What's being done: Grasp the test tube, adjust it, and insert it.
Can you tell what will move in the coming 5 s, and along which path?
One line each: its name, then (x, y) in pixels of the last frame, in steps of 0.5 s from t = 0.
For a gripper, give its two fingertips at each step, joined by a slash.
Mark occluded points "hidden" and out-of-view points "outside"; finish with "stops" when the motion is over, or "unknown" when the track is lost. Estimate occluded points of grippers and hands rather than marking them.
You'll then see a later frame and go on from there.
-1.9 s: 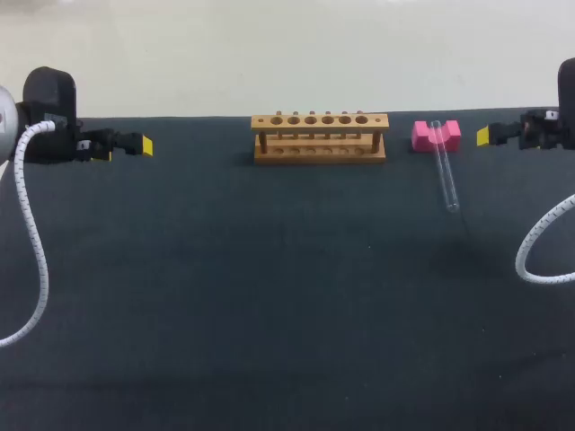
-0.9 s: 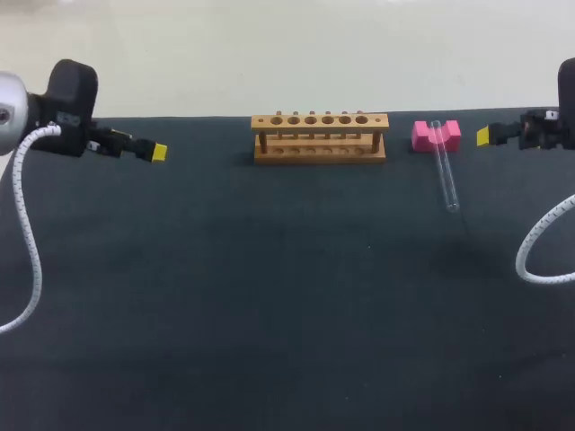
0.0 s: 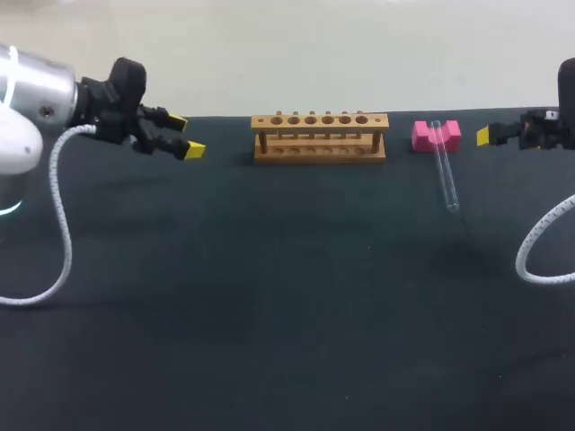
robot's left gripper: (183, 127)/(201, 152) (202, 120)/(215, 146) (212, 120)/(221, 145) stops
robot's right gripper: (479, 142)/(519, 145) (479, 142)/(519, 145) (479, 142)/(519, 145) (479, 142)/(519, 145) (479, 142)/(519, 145) (470, 147)/(512, 146) (450, 146)/(494, 146) (435, 151)/(480, 152) (423, 158)/(469, 156) (420, 165)/(466, 163) (420, 169)/(466, 167)

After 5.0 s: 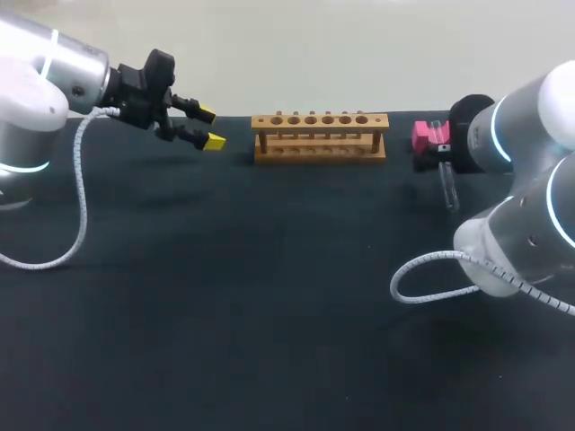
clear glass test tube: (445, 167) (445, 167) (445, 167) (445, 167) (445, 167) (446, 166) (448, 162) (447, 152) (442, 145) (435, 138) (427, 132)
robot's right gripper: (420, 169)/(466, 167) (420, 170)/(466, 168) (420, 170)/(466, 168) (417, 171)/(462, 167) (422, 174)/(462, 170) (440, 173)/(450, 172) (441, 168)/(452, 167) (440, 158)/(451, 158) (428, 143)/(440, 144) (423, 142)/(435, 142) (422, 141)/(434, 142)

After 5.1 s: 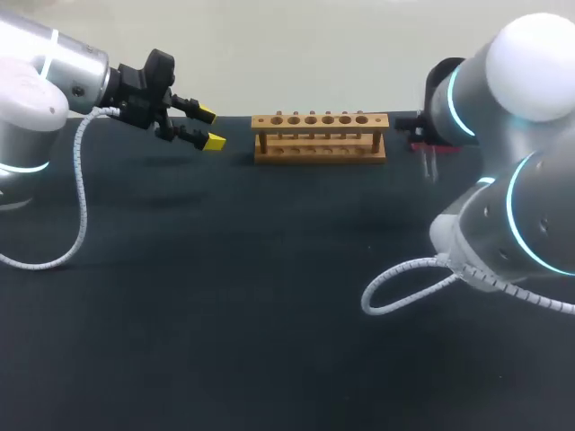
clear glass test tube: (426, 131) (397, 131) (367, 131) (352, 135) (346, 142) (342, 149) (342, 152) (342, 150) (343, 147) (346, 148) (348, 148)
robot's right gripper: (417, 139)/(429, 140) (380, 138)/(392, 139) (356, 140)/(367, 141) (340, 142)/(351, 143) (335, 147)/(346, 149) (335, 153)/(346, 155) (335, 157)/(346, 159) (336, 155)/(347, 156) (341, 151)/(353, 151) (344, 150)/(355, 150) (342, 155)/(353, 155)

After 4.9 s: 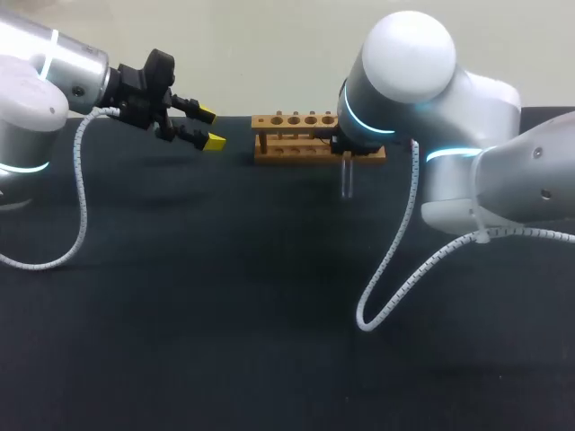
clear glass test tube: (348, 149) (347, 145) (346, 124) (349, 94) (349, 70) (348, 57) (346, 56) (350, 54) (352, 57) (353, 61) (353, 67)
robot's right gripper: (342, 154)/(353, 155) (342, 151)/(353, 152) (340, 126)/(352, 127) (343, 102)/(355, 103) (343, 81)/(355, 82) (343, 64)/(356, 65) (340, 62)/(353, 63) (344, 59)/(356, 60) (345, 66)/(357, 67) (345, 70)/(356, 71) (345, 72)/(357, 73)

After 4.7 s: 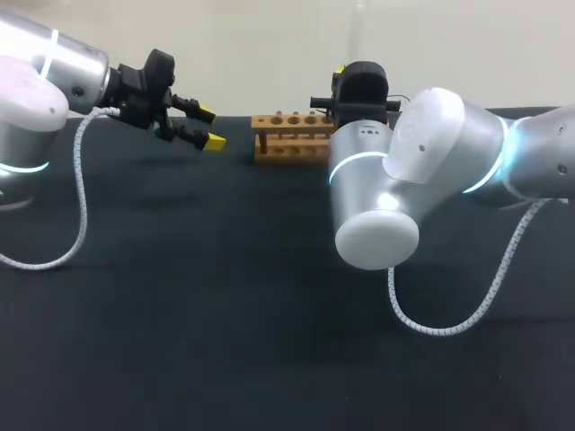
clear glass test tube: (353, 63) (353, 69) (352, 75) (351, 82) (348, 89) (345, 95) (343, 99) stops
robot's right gripper: (345, 71)/(356, 72) (345, 74)/(356, 74) (345, 83)/(356, 83) (343, 91)/(354, 92) (341, 98)/(352, 99) (339, 101)/(350, 102) (333, 99)/(351, 101) (336, 98)/(348, 100) (331, 98)/(353, 101) (339, 97)/(350, 98) (338, 97)/(353, 99)

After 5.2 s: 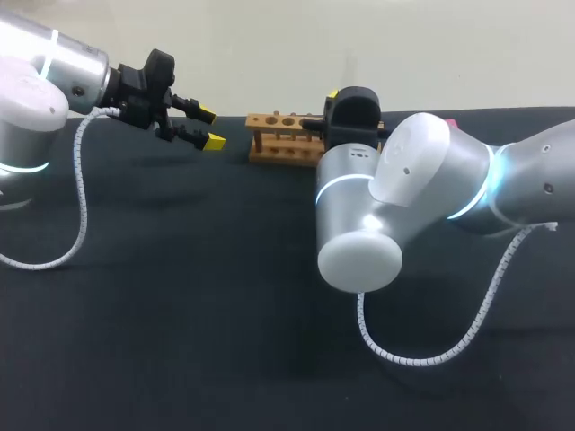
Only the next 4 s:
robot's right gripper: (338, 97)/(352, 98) (339, 97)/(351, 98) (343, 98)/(344, 99) (331, 94)/(358, 97) (323, 85)/(369, 90) (341, 86)/(352, 87) (340, 89)/(352, 90) stops

